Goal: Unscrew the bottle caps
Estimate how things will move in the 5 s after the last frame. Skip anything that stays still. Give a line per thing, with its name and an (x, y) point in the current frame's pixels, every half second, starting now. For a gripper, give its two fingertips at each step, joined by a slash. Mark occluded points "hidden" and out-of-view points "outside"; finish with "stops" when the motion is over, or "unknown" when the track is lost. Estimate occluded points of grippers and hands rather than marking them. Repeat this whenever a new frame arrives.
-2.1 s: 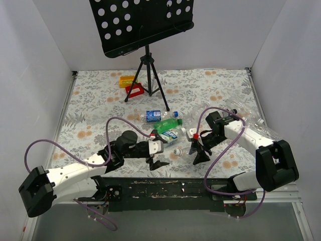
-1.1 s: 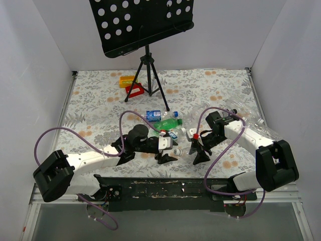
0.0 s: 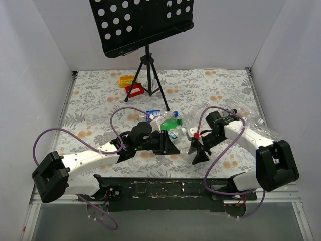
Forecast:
white bottle cap: (178, 152) (177, 152) (177, 152) (177, 152) (177, 152) (177, 152) (177, 152) (177, 152) (177, 150) (175, 149) (168, 145)
robot's left gripper: (176, 151)/(179, 151) (175, 150)/(179, 149) (174, 149)/(178, 148) (172, 147)/(181, 145) (162, 143)/(170, 158) (170, 144)/(172, 164) (176, 142)/(178, 158) (178, 149)/(178, 155) (176, 149)/(178, 152) (173, 148)/(176, 147) (163, 145)/(165, 141)

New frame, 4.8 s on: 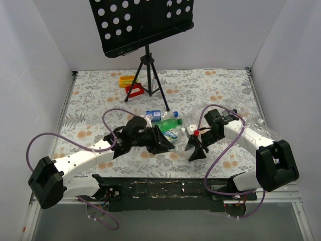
clear unlabeled bottle: (192, 152) (194, 155) (194, 155) (194, 155) (193, 153) (196, 143) (196, 143) (196, 143) (195, 146) (170, 134) (135, 117)
white bottle cap: (175, 148) (160, 142) hidden (108, 107) (108, 107) (108, 107) (108, 107) (108, 107) (108, 107) hidden hidden
robot's left gripper: (170, 148)/(173, 146) (152, 136)/(155, 133) (111, 119)/(113, 115) (105, 112)/(111, 100) (122, 127)/(131, 120) (164, 136)/(170, 141) (177, 133)/(185, 134) (177, 132)/(184, 133) (181, 134)/(184, 134) (157, 121)/(160, 121) (123, 100)/(128, 99)
robot's right gripper: (189, 160)/(185, 151) (192, 162)/(189, 153) (192, 162)/(189, 153) (193, 162)/(189, 153) (190, 161)/(187, 153) (187, 152)/(185, 145) (188, 152)/(186, 145) (188, 153)/(186, 146) (188, 153)/(186, 146) (192, 153)/(188, 140) (193, 151)/(190, 138)

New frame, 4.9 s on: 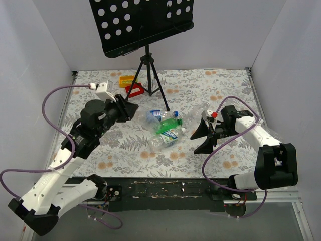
clear unlabeled bottle: (146, 119) (106, 112) (98, 104) stops
white-capped bottle with blue-green label: (166, 139) (166, 139) (166, 139) (166, 139) (166, 139) (166, 139) (166, 139) (169, 138) (174, 137) stops
blue-capped bottle with blue label: (157, 116) (157, 116) (157, 116) (157, 116) (157, 116) (157, 116) (157, 116) (157, 115) (157, 114) (156, 113) (153, 111)
clear unlabeled bottle: (196, 114) (196, 114) (196, 114) (196, 114) (196, 114) (196, 114) (196, 114) (199, 111) (205, 107) stops
robot's left gripper: (132, 105)/(137, 105) (96, 95)/(101, 93) (86, 92)/(91, 89) (82, 93)/(93, 87) (74, 88)/(92, 79) (103, 107)/(118, 105) (148, 135)/(161, 140) (159, 135)/(173, 147) (166, 129)/(173, 145) (168, 128)/(172, 143) (167, 139)/(171, 150)
robot's right gripper: (193, 151)/(190, 138) (193, 151)/(190, 138) (193, 151)/(190, 138) (193, 152)/(190, 138) (193, 152)/(190, 138) (195, 148)/(193, 135) (205, 133)/(209, 119) (201, 142)/(203, 130) (201, 144)/(202, 131) stops

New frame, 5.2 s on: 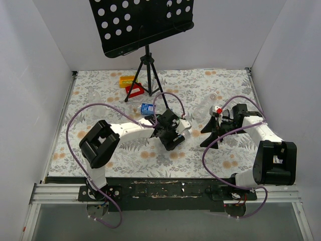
white-capped bottle with blue-green label: (173, 137) (170, 140) (166, 142) (166, 143) (165, 145) (164, 147) (163, 150) (162, 151) (163, 148) stops
robot's left gripper: (168, 139)/(173, 149) (162, 145)/(168, 154) (159, 140)/(164, 152) (160, 141)/(165, 152) (159, 143)/(164, 155) (159, 143)/(163, 155) (160, 151)/(161, 161) (159, 148)/(161, 159) (158, 145)/(161, 157) stops
robot's right gripper: (200, 144)/(201, 132) (198, 144)/(199, 131) (196, 128)/(199, 120) (181, 140)/(183, 135) (180, 138)/(181, 135) (180, 138)/(181, 136) (184, 148)/(182, 142) (182, 147)/(180, 134) (182, 144)/(185, 140) (180, 143)/(182, 141) (180, 141)/(182, 139)

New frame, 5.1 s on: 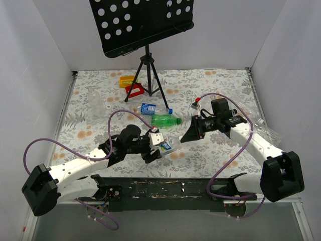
robot's left gripper: (158, 144)/(162, 156) (161, 150)/(162, 159) (159, 148)/(160, 158) (157, 144)/(160, 156) (158, 146)/(162, 159) (160, 144)/(165, 156) (161, 144)/(166, 156) (162, 147)/(166, 159) (160, 151)/(161, 161) (155, 145)/(159, 157) (156, 147)/(161, 159)
robot's right gripper: (181, 140)/(181, 139) (184, 145)/(182, 140) (183, 145)/(181, 139) (187, 149)/(184, 135) (186, 143)/(188, 136) (184, 144)/(186, 141) (183, 142)/(184, 140) (185, 145)/(185, 143) (184, 148)/(183, 143) (186, 144)/(185, 132) (190, 142)/(192, 130)

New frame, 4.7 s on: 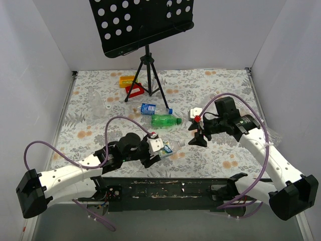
robot's left gripper: (156, 146)/(160, 158) (159, 147)/(163, 159) (161, 146)/(165, 158) (160, 146)/(165, 158) (162, 143)/(167, 155) (162, 144)/(167, 156) (160, 144)/(164, 155) (156, 150)/(159, 160) (159, 148)/(162, 161) (158, 145)/(162, 157) (159, 144)/(163, 156)
robot's right gripper: (188, 143)/(188, 130) (191, 141)/(193, 135) (187, 144)/(187, 140) (186, 144)/(186, 140) (185, 144)/(185, 140) (186, 141)/(186, 138) (184, 140)/(183, 137) (180, 147)/(179, 140) (182, 143)/(184, 132) (181, 147)/(183, 142) (182, 143)/(183, 141)

